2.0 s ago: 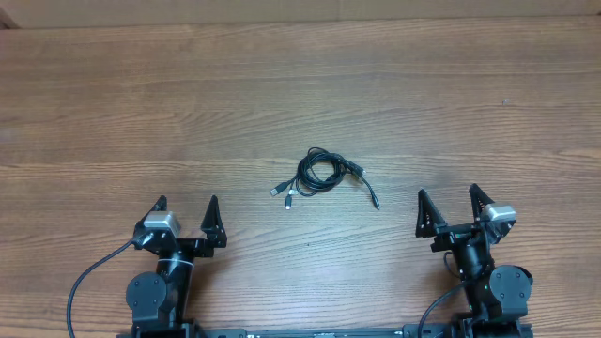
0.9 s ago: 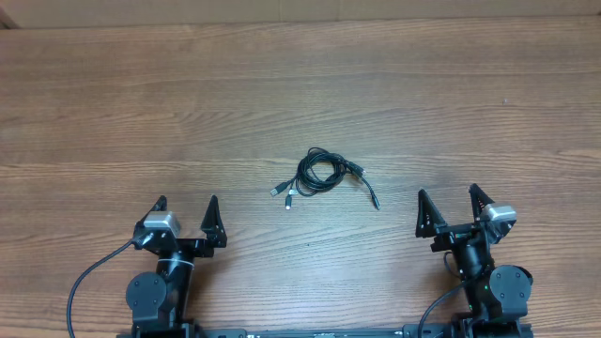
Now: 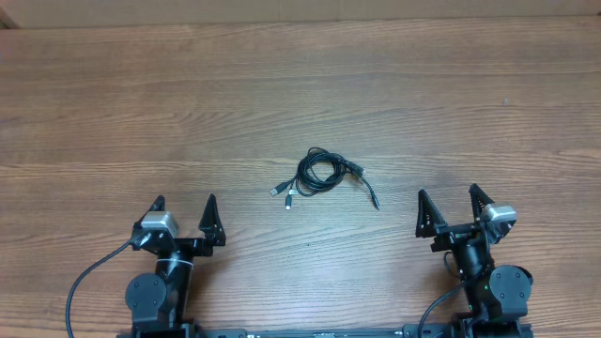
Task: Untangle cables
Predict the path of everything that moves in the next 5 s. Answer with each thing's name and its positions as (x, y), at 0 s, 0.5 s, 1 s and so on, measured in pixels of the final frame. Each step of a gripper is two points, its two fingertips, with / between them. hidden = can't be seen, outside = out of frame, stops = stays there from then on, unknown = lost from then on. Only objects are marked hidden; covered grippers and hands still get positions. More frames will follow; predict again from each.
robot's left gripper: (165, 198)/(210, 196) (166, 198)/(212, 197) (162, 191)/(209, 187) (160, 188)/(207, 179) (159, 182)/(207, 173) (160, 186)/(208, 177) (161, 190)/(209, 180) (174, 182)/(217, 174) (216, 167)/(260, 167) (246, 136)/(290, 140) (260, 127)/(302, 133)
robot's right gripper: (424, 192)/(470, 187) (424, 192)/(470, 187) (424, 192)/(470, 187) (424, 192)/(470, 187) (424, 192)/(470, 187) (430, 190)/(477, 187) (439, 187)/(487, 189) (423, 192)/(462, 190) (418, 202)/(455, 203) (416, 197)/(454, 206) (412, 185)/(451, 200)

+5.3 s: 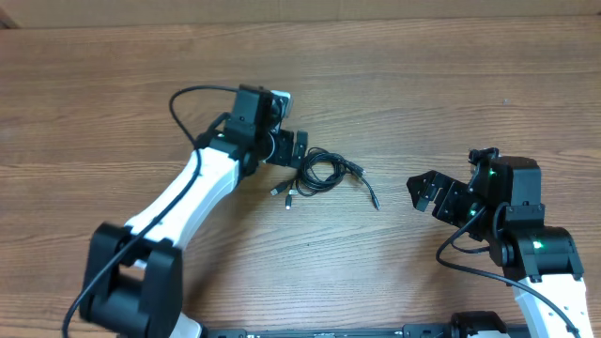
tangled black cable bundle: (323, 175) (321, 178) (320, 181) (318, 184) (332, 191) (347, 199) (359, 205) (362, 207) (363, 208) (362, 201) (340, 201)
robot's left gripper: (265, 139)/(305, 147) (290, 153)/(320, 161) (295, 166)/(310, 170) (303, 168)/(304, 168) (323, 166)/(323, 166) (343, 179)/(343, 179) (352, 183)/(353, 184) (357, 185)/(357, 185) (354, 184)/(354, 184) (333, 182)/(333, 182) (314, 177)/(314, 177)
robot's right gripper: (411, 184)/(450, 199) (411, 183)/(450, 198) (411, 183)/(450, 198) (411, 183)/(450, 198) (411, 167)/(446, 173) (380, 192)/(406, 192) (374, 201)/(389, 200) (379, 201)/(385, 201) (383, 203)/(383, 203) (403, 206)/(403, 206) (430, 207)/(432, 209)

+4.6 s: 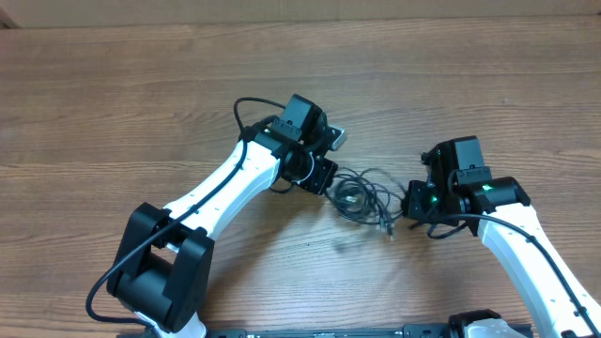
tangled black cable bundle: (362, 199) (334, 201) (357, 210) (362, 203) (362, 199) (361, 197) (359, 198) (358, 201) (348, 200) (342, 199) (340, 200)
robot's left gripper: (326, 182)/(326, 182) (320, 177)/(320, 178) (350, 186)/(351, 186) (356, 178)/(356, 178) (359, 177)/(359, 177) (355, 173)/(356, 173) (358, 174)/(358, 174) (357, 173)/(357, 173) (337, 173)/(337, 173) (320, 173)/(326, 175) (298, 165)/(326, 176)
robot's right gripper: (409, 206)/(409, 206) (416, 201)/(425, 204) (386, 196)/(401, 199) (380, 208)/(395, 209) (385, 203)/(397, 204) (386, 204)/(393, 205) (380, 204)/(384, 204) (382, 204)/(382, 204) (419, 218)/(419, 218) (419, 206)/(419, 206) (414, 206)/(414, 206)

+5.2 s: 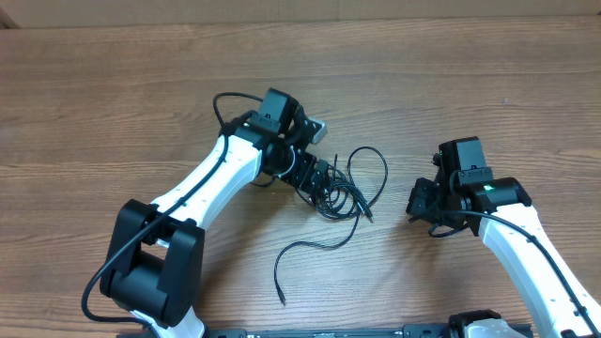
tangled black cable bundle: (340, 200) (340, 200) (340, 200) (340, 200) (341, 199) (341, 198) (342, 198) (344, 199) (352, 211) (358, 221) (360, 223)
robot's left gripper: (296, 170)/(327, 183) (303, 187)/(331, 205) (291, 193)/(328, 195) (303, 199)/(340, 195) (300, 191)/(338, 187) (307, 186)/(333, 184) (312, 183)/(325, 183) (317, 185)/(327, 185) (341, 190)/(342, 191) (355, 200)/(356, 200) (357, 200)/(357, 201)
robot's right gripper: (414, 206)/(414, 206) (414, 206)/(414, 206) (414, 206)/(414, 206) (414, 206)/(414, 206) (414, 206)/(414, 206) (414, 206)/(414, 206) (414, 206)/(414, 206) (414, 206)/(414, 206) (404, 197)/(408, 198) (392, 202)/(397, 203) (377, 217)/(382, 217)

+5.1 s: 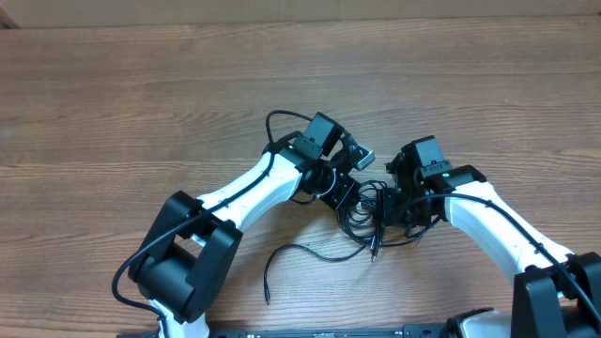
tangled black cable bundle: (361, 223) (360, 223) (360, 223) (361, 224) (362, 224) (356, 221) (341, 215) (347, 217) (352, 219) (370, 226) (349, 224)
robot's left gripper: (357, 200)/(357, 201) (357, 200)/(358, 201) (359, 201)/(359, 201) (359, 201)/(359, 202) (359, 201)/(359, 202) (344, 196)/(344, 196) (336, 196)/(336, 196) (348, 200)/(348, 200) (349, 200)/(349, 200) (346, 208)/(346, 208) (323, 193)/(335, 199)
robot's right gripper: (377, 217)/(382, 217) (381, 214)/(387, 215) (373, 216)/(378, 216) (376, 216)/(380, 216) (378, 220)/(378, 220) (405, 230)/(405, 230) (373, 218)/(376, 218) (362, 219)/(372, 217) (367, 216)/(368, 216) (401, 232)/(401, 232) (367, 225)/(367, 225)

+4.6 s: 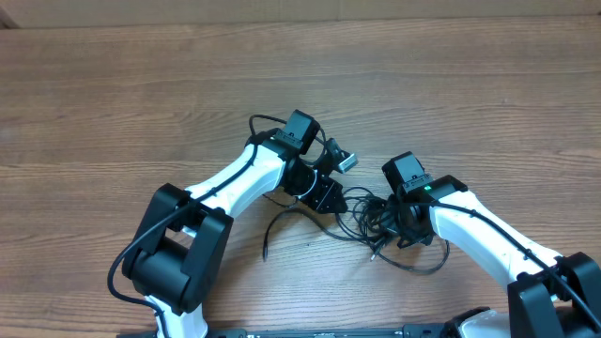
tangled black cable bundle: (370, 225) (344, 223) (341, 223) (335, 220) (327, 212) (326, 209) (329, 209) (330, 209) (331, 210) (329, 207) (320, 206)
robot's left gripper: (342, 209)/(342, 209) (327, 194)/(339, 201) (324, 204)/(337, 211) (321, 205)/(331, 210) (323, 209)/(323, 210) (308, 199)/(309, 199) (320, 201)/(321, 201) (323, 201)/(323, 202) (323, 201)/(324, 202) (321, 203)/(321, 203) (308, 198)/(308, 198)
robot's right gripper: (399, 228)/(400, 228) (363, 227)/(363, 227) (358, 228)/(358, 228) (345, 216)/(345, 216) (357, 221)/(357, 221) (391, 216)/(392, 216) (352, 219)/(359, 216) (351, 214)/(354, 212) (352, 213)/(352, 213) (381, 223)/(381, 223) (377, 215)/(382, 215)

